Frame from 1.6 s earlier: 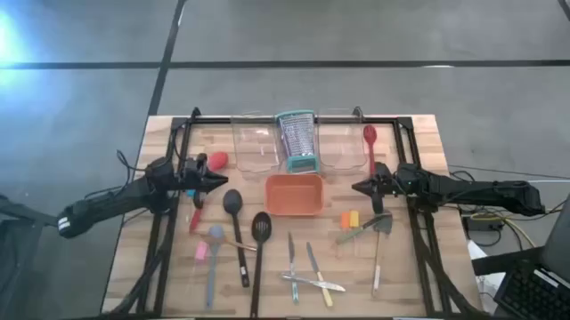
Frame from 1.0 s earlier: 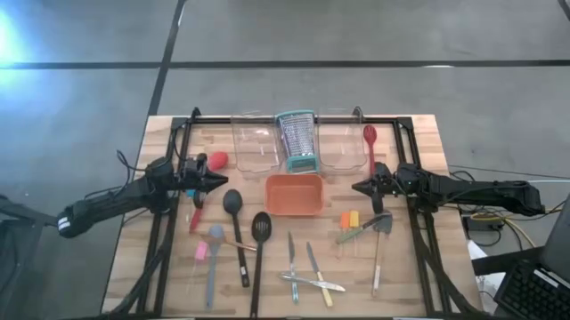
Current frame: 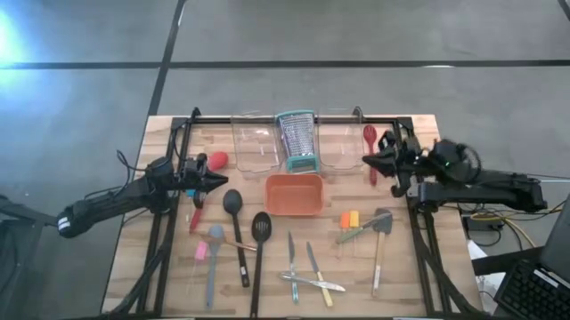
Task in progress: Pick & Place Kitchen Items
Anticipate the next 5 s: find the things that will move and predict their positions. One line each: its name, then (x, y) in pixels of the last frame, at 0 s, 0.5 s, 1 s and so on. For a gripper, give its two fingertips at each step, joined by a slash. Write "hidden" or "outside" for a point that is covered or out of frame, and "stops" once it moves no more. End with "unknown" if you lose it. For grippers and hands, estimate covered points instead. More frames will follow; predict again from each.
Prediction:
green-handled knife: (362, 228) (362, 228) (362, 228) (362, 228) (362, 228) (362, 228) hidden hidden (362, 225) (328, 196) (304, 182)
robot's right gripper: (361, 158)/(361, 158) (331, 198)/(331, 198) (372, 216)/(372, 216) (371, 224)/(371, 220) (365, 233)/(364, 220) (365, 236)/(363, 224) (363, 235)/(361, 226) (363, 231)/(363, 229) (355, 226)/(355, 224) (323, 200)/(323, 198) (298, 186)/(298, 184)

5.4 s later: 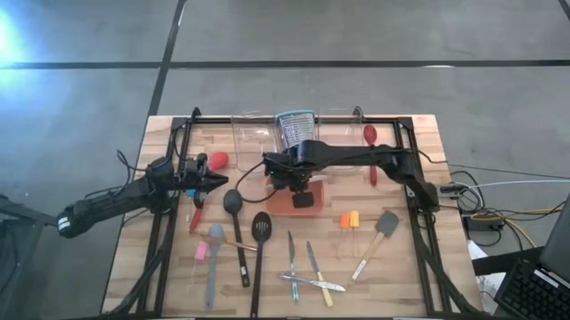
green-handled knife: (297, 181) (302, 184) (297, 188) (297, 191) stops
robot's right gripper: (294, 185)/(294, 183) (299, 186)/(298, 185) (294, 190)/(293, 188) (295, 196)/(294, 195) (295, 197)/(295, 195) (295, 199)/(294, 192) (287, 196)/(286, 188) (284, 194)/(285, 188) (299, 181)/(300, 177) (333, 153)/(336, 150) (369, 163)/(375, 162)

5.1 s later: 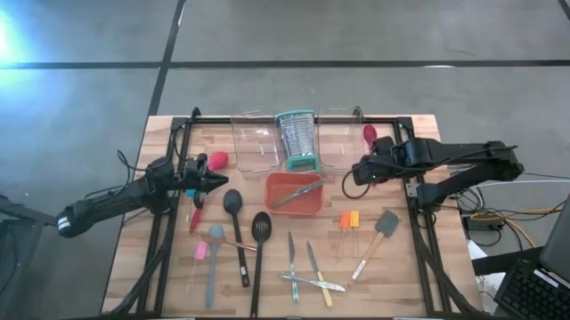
red slotted spoon: (371, 153) (371, 153) (371, 153) (371, 153) (371, 153) (368, 154) (372, 153) (379, 147) (377, 133) (363, 118) (353, 115)
robot's right gripper: (369, 168)/(376, 167) (372, 175)/(384, 174) (368, 176)/(380, 173) (368, 176)/(379, 174) (368, 177)/(377, 175) (371, 175)/(375, 174) (378, 175)/(382, 174) (378, 170)/(382, 170) (377, 163)/(381, 163) (370, 133)/(374, 132) (360, 147)/(364, 145)

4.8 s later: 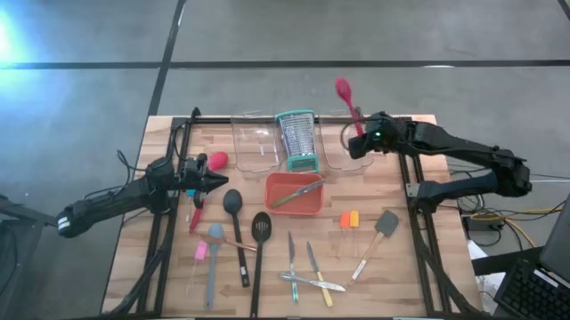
red slotted spoon: (353, 109) (353, 124) (353, 138) (349, 142) (344, 142) stops
robot's right gripper: (358, 139)/(362, 138) (364, 154)/(368, 152) (367, 156)/(370, 154) (357, 159)/(361, 157) (354, 157)/(357, 155) (350, 158)/(361, 151) (356, 147)/(367, 142) (359, 154)/(369, 150) (355, 171)/(365, 165) (354, 197)/(357, 188) (377, 184)/(377, 184)

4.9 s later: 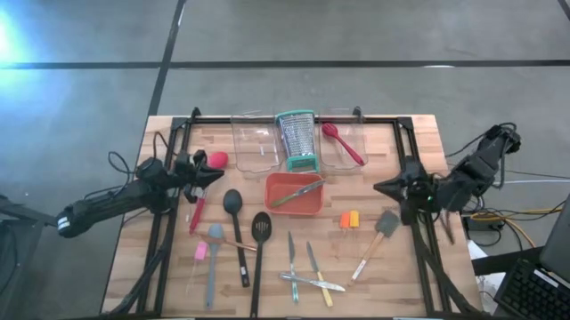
robot's left gripper: (228, 174)/(228, 176) (222, 167)/(222, 168) (200, 161)/(200, 161) (210, 190)/(210, 191) (203, 232)/(203, 233) (194, 235)/(196, 241) (206, 252)/(208, 261) (202, 250)/(206, 258) stops
robot's right gripper: (373, 187)/(373, 187) (390, 172)/(390, 172) (396, 168)/(396, 167) stops

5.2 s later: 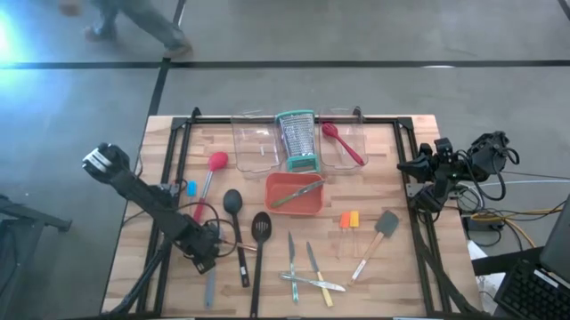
pink silicone brush with clear handle: (193, 261) (191, 260) (185, 260) (186, 260) (210, 238) (243, 178) (258, 138) (263, 142) (264, 146) stops
robot's left gripper: (197, 248)/(202, 256) (198, 249)/(198, 250) (189, 255)/(190, 255) (193, 252)/(193, 253) (219, 229)/(219, 230) (246, 156)/(247, 157) (255, 121)/(255, 121) (261, 133)/(262, 134) (264, 135)/(264, 136) (262, 135)/(264, 135) (262, 128)/(265, 129)

